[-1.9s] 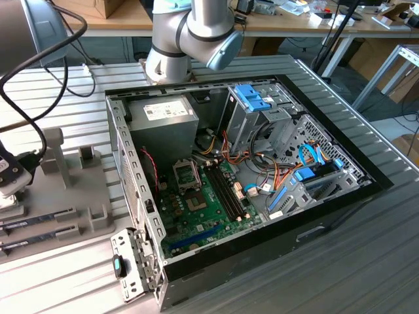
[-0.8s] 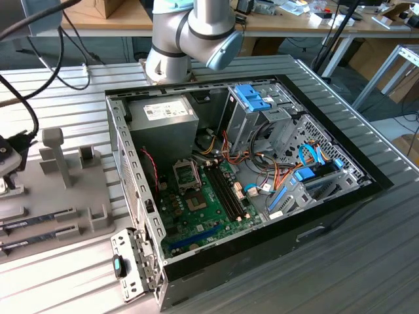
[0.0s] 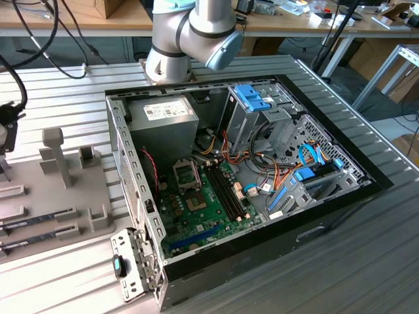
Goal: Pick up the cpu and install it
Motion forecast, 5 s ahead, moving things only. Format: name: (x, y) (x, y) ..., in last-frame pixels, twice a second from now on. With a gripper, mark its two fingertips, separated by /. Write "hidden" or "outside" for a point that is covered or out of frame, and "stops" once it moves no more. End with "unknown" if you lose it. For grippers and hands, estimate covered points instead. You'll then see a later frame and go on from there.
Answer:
square silver CPU chip: hidden hidden hidden hidden hidden hidden hidden (31, 134) (48, 132) (66, 131) (84, 129)
gripper: outside outside outside outside outside (5, 136)/outside (21, 135)/outside (46, 133)/(15, 139) (62, 132)/(33, 137) (77, 130)/(49, 136) (94, 129)/(67, 134)

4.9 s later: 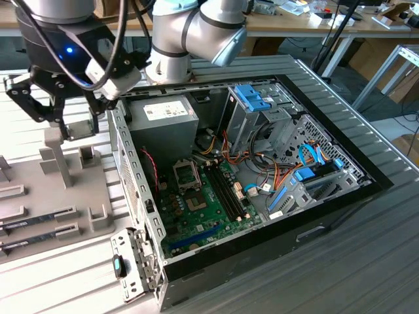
square silver CPU chip: (81, 130) (98, 128) (117, 126) (138, 124) (156, 125) (168, 129) (179, 133) (187, 140) (194, 147) (198, 148) (202, 149)
gripper: (90, 129)/(63, 134) (106, 128)/(80, 133) (125, 126)/(101, 131) (148, 124)/(125, 128) (164, 124)/(142, 128) (176, 127)/(156, 131) (187, 132)/(167, 136) (193, 139)/(173, 144) (201, 145)/(182, 150) (204, 148)/(186, 153) (207, 149)/(189, 154)

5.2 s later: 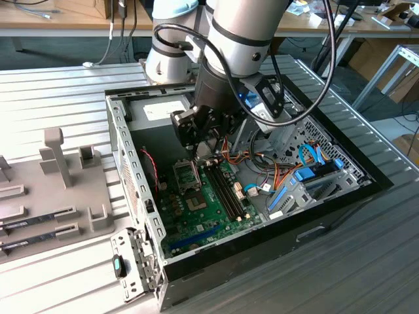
square silver CPU chip: (204, 150) (207, 153) (209, 157) (209, 158) (210, 164) (210, 173) (207, 179) (205, 186) (202, 192) (201, 194) (200, 196)
gripper: (209, 149)/(191, 154) (214, 152)/(196, 157) (214, 155)/(197, 160) (215, 157)/(198, 162) (215, 159)/(197, 163) (216, 170)/(198, 174) (215, 179)/(197, 183) (210, 188)/(193, 192) (208, 191)/(191, 195) (207, 193)/(190, 197) (206, 195)/(190, 199)

